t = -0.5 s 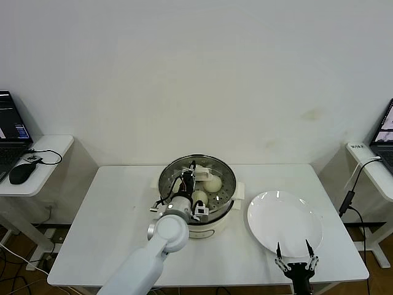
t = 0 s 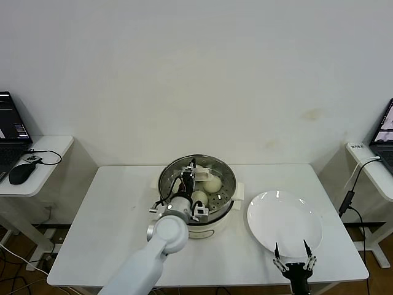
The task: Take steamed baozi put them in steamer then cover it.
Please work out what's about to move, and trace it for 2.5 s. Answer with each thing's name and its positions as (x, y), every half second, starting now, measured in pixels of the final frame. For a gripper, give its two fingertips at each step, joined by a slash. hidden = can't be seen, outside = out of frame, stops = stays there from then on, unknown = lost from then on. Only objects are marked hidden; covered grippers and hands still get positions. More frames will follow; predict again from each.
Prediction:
robot's left gripper: (195, 160)/(195, 163) (191, 157)/(194, 172) (172, 175)/(186, 194) (129, 214)/(157, 222) (114, 243)/(142, 245) (114, 254)/(142, 255)
robot's right gripper: (306, 241)/(279, 243) (304, 242)/(278, 244) (303, 243)/(276, 245) (294, 246)/(268, 250) (280, 251)/(255, 257) (272, 254)/(247, 261)

